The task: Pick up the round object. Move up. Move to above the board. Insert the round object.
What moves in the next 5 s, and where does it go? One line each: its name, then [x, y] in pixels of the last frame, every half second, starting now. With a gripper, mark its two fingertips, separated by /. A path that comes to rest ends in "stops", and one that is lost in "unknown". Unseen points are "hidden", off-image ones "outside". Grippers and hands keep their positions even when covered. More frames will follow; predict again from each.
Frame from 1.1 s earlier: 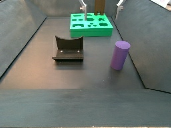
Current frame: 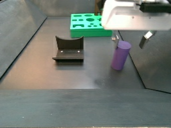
purple cylinder: [121, 56] [121, 56] [123, 55] [125, 54] [126, 52] [129, 44] [134, 37] [142, 23] [144, 7] [127, 1] [116, 1]
gripper: [115, 47]/[138, 47] [112, 53]/[134, 53] [119, 53]/[128, 53] [120, 53]/[130, 53] [121, 50]/[130, 51] [123, 41]/[133, 42] [128, 35]/[140, 35] [134, 22]/[148, 22] [141, 3]/[157, 2] outside outside

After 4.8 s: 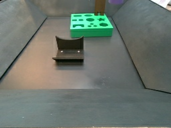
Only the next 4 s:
purple cylinder: [116, 1] hidden hidden hidden [90, 0] [90, 1] [90, 5] [91, 9] [92, 13]
gripper: outside outside outside outside outside outside [86, 2]/[92, 2] [86, 8]/[92, 8] [88, 12]/[95, 12]

